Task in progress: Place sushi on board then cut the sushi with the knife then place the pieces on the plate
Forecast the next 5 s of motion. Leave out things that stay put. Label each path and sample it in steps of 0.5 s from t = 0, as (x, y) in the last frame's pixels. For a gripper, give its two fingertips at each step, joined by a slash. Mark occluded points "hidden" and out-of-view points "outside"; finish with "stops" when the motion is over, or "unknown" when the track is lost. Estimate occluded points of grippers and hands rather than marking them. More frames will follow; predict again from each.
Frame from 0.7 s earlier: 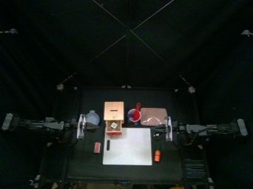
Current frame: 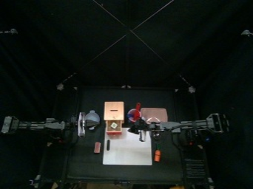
white and green sushi piece: (114, 125) (114, 125) (114, 125) (114, 125) hidden hidden hidden hidden hidden hidden (130, 136)
robot's left gripper: (96, 123)/(96, 123) (97, 124)/(97, 124) (97, 124)/(97, 124) (97, 124)/(97, 124) (97, 124)/(97, 124) (97, 124)/(97, 124) (97, 124)/(97, 124) (97, 124)/(97, 124) (97, 124)/(97, 124) (97, 122)/(97, 122) (97, 117)/(97, 117)
robot's right gripper: (130, 131)/(130, 130) (120, 133)/(121, 124) (115, 128)/(119, 120) (115, 128)/(120, 120) (114, 128)/(119, 121) (113, 127)/(119, 120) (114, 127)/(119, 121) (113, 128)/(117, 122) (114, 128)/(118, 121) (127, 131)/(129, 123) (131, 140)/(131, 132)

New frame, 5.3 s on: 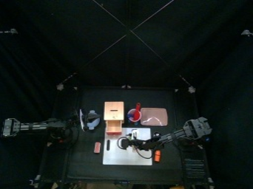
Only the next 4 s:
white and green sushi piece: (130, 137) (128, 140) (128, 146) (129, 144) (129, 142) (130, 140) stops
robot's right gripper: (131, 142)/(131, 134) (130, 145)/(130, 137) (131, 153)/(130, 144) (130, 152)/(129, 144) (128, 151)/(128, 142) (130, 143)/(130, 136) (129, 143)/(129, 135) (132, 137)/(134, 128) (133, 137)/(134, 129)

